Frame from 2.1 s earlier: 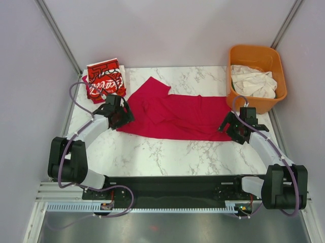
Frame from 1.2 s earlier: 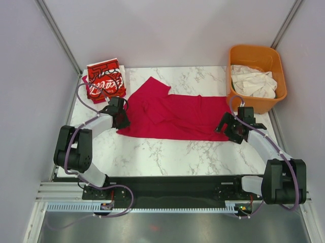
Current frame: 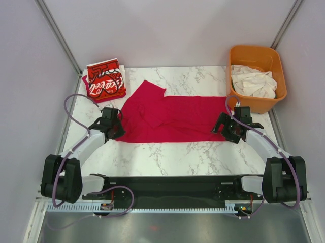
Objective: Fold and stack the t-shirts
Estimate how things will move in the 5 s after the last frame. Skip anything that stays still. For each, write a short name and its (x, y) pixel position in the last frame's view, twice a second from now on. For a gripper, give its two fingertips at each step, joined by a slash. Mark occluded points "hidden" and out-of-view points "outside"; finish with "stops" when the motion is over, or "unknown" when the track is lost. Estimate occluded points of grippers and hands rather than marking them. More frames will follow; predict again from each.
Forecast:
crimson t-shirt: (169, 117) (169, 117) (165, 121) stops
robot's left gripper: (122, 133)/(122, 133) (116, 137)/(116, 137) (108, 145)/(108, 145) (100, 148)/(112, 136) (97, 135)/(112, 125) (97, 135)/(113, 126) (97, 135)/(113, 126) (98, 135)/(113, 126) (102, 136)/(117, 128) (132, 136)/(144, 132) (126, 149)/(140, 141)
robot's right gripper: (211, 131)/(225, 138) (211, 131)/(224, 138) (217, 131)/(232, 139) (215, 129)/(228, 136) (215, 129)/(224, 134) (215, 133)/(223, 137) (218, 134)/(219, 135) (219, 128)/(219, 128) (214, 114)/(226, 121) (207, 111)/(219, 117) (220, 134)/(233, 141)

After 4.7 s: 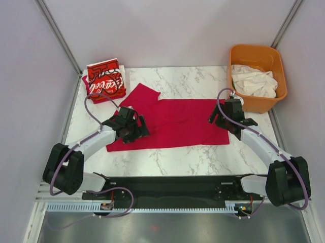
crimson t-shirt: (165, 122) (165, 122) (165, 122) (166, 121) (166, 121) (164, 125) (168, 132) stops
robot's left gripper: (135, 140)/(149, 134) (121, 151)/(135, 143) (114, 153)/(127, 143) (119, 143)/(120, 143) (113, 124)/(113, 124) (111, 135)/(111, 135) (119, 150)/(129, 140) (106, 131)/(121, 121) (131, 95)/(143, 92) (138, 91)/(148, 90) (141, 95)/(141, 95)
robot's right gripper: (209, 119)/(222, 124) (221, 136)/(233, 143) (221, 139)/(225, 141) (221, 141)/(222, 141) (203, 159)/(204, 159) (211, 151)/(212, 151) (220, 144)/(235, 154) (214, 124)/(229, 133) (207, 119)/(223, 125) (209, 117)/(224, 123) (211, 117)/(226, 123)

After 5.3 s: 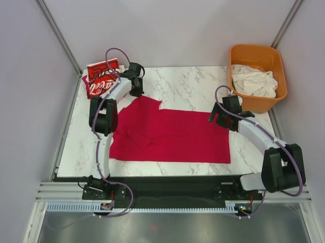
crimson t-shirt: (166, 133) (165, 133) (164, 133) (164, 133) (164, 133) (164, 133) (165, 132) (167, 135) (167, 140) stops
robot's left gripper: (140, 96)/(140, 96) (125, 91)/(125, 91) (122, 93)/(122, 93) (122, 93)/(122, 93) (122, 94)/(122, 94) (122, 94)/(122, 94) (123, 93)/(123, 93) (121, 108)/(121, 108) (119, 126)/(119, 126) (118, 133)/(118, 133) (111, 147)/(126, 141)
robot's right gripper: (210, 120)/(225, 126) (212, 113)/(225, 118) (211, 104)/(223, 108) (210, 102)/(220, 105) (213, 108)/(219, 110) (217, 109)/(217, 109) (221, 102)/(221, 102) (226, 114)/(226, 114) (227, 126)/(227, 126) (228, 130)/(228, 130) (221, 135)/(236, 144)

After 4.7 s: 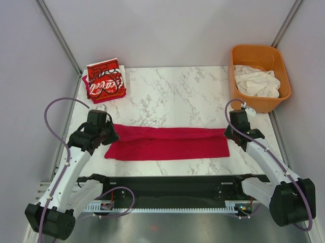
crimson t-shirt: (168, 143) (168, 143) (168, 142) (169, 140) (171, 134) (178, 123) (177, 120) (176, 119) (176, 119) (176, 119) (173, 122)
robot's left gripper: (119, 137)/(119, 137) (107, 147)/(123, 139) (112, 148)/(127, 141) (120, 141)/(122, 140) (136, 115)/(136, 115) (167, 90)/(168, 90) (151, 68)/(161, 65) (149, 76)/(161, 74) (160, 159)/(173, 159) (174, 163)/(177, 163) (164, 165)/(164, 165)
robot's right gripper: (229, 132)/(229, 132) (219, 132)/(234, 140) (213, 130)/(228, 137) (212, 131)/(222, 135) (209, 143)/(209, 143) (196, 151)/(196, 151) (177, 143)/(191, 144) (194, 117)/(211, 120) (204, 115)/(221, 118) (206, 117)/(224, 121) (199, 131)/(215, 134)

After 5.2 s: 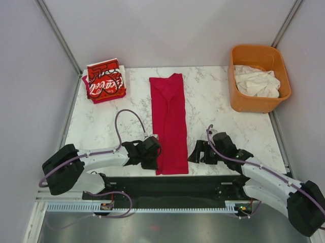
crimson t-shirt: (169, 125) (169, 125) (169, 125) (169, 126) (168, 120) (168, 110) stops
robot's left gripper: (157, 168)/(157, 168) (157, 168)/(157, 168) (158, 168)/(158, 168) (157, 170)/(157, 170) (162, 160)/(162, 160) (156, 132)/(156, 132) (157, 118)/(157, 118) (145, 108)/(159, 105) (149, 114)/(152, 113) (160, 127)/(161, 127) (161, 129)/(162, 129)
robot's right gripper: (188, 159)/(200, 160) (187, 170)/(195, 171) (184, 170)/(189, 171) (188, 171)/(188, 171) (183, 148)/(183, 148) (184, 123)/(184, 123) (182, 113)/(182, 113) (177, 101)/(191, 104) (171, 112)/(174, 112) (169, 123)/(169, 123) (167, 105)/(167, 105)

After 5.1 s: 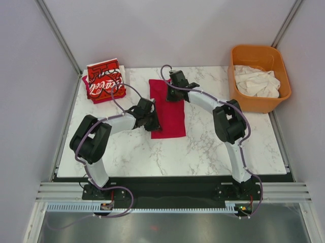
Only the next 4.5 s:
crimson t-shirt: (168, 108) (168, 108) (168, 108) (168, 108) (168, 108) (167, 110) (167, 121) (166, 116) (165, 113) (165, 110)
robot's left gripper: (161, 129)/(162, 129) (152, 122)/(164, 121) (147, 139)/(159, 137) (151, 137)/(160, 136) (156, 137)/(158, 136) (156, 141)/(156, 141) (155, 148)/(155, 148) (156, 120)/(156, 120) (155, 103)/(155, 103) (144, 90)/(155, 84)
robot's right gripper: (167, 100)/(167, 100) (176, 97)/(191, 96) (183, 134)/(195, 134) (180, 136)/(189, 137) (183, 134)/(183, 134) (185, 137)/(185, 137) (186, 139)/(186, 139) (182, 112)/(182, 112) (181, 101)/(181, 101) (176, 84)/(189, 88)

